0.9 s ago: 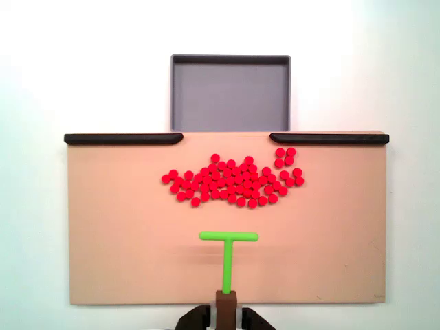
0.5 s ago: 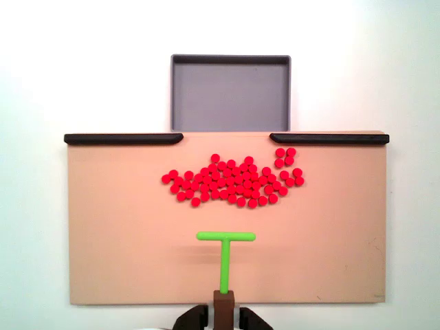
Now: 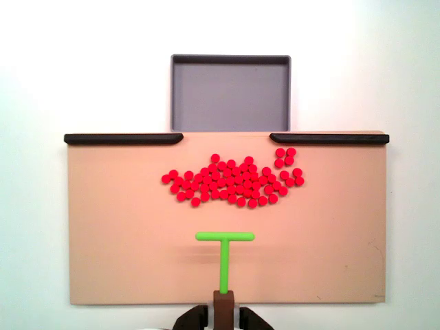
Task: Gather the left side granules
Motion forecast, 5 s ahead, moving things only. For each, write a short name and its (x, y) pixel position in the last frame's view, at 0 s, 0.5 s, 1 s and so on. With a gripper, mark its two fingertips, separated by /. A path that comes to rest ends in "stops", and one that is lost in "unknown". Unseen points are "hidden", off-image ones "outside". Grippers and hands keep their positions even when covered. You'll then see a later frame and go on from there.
green T-shaped pusher with brown handle: (224, 278) (225, 278) (226, 278) (202, 280) (151, 278) (126, 250) (102, 221) (93, 207) (105, 197) (118, 195) (124, 193)
black robot gripper: (207, 306)/(241, 308) (207, 306)/(241, 308) (207, 304)/(241, 307) (177, 304)/(210, 314) (117, 291)/(143, 316) (90, 246)/(101, 279) (71, 208)/(75, 244) (63, 194)/(68, 227) (78, 185)/(82, 216) (93, 183)/(97, 213) (100, 182)/(104, 212)

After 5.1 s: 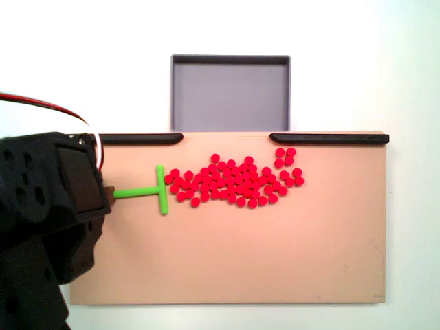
green T-shaped pusher with brown handle: (125, 193) (136, 190) (153, 185) (160, 183) (169, 195) (183, 226) (197, 257) (212, 272) (222, 270) (230, 263) (243, 264)
pile of red granules: (235, 181) (236, 181) (240, 180) (243, 180) stops
black robot gripper: (101, 181)/(105, 212) (114, 177)/(118, 208) (132, 173)/(137, 203) (141, 171)/(145, 201) (150, 188)/(158, 215) (162, 233)/(183, 252) (174, 279)/(207, 290) (192, 303)/(231, 305) (203, 300)/(241, 301) (212, 291)/(248, 293) (226, 291)/(261, 293)

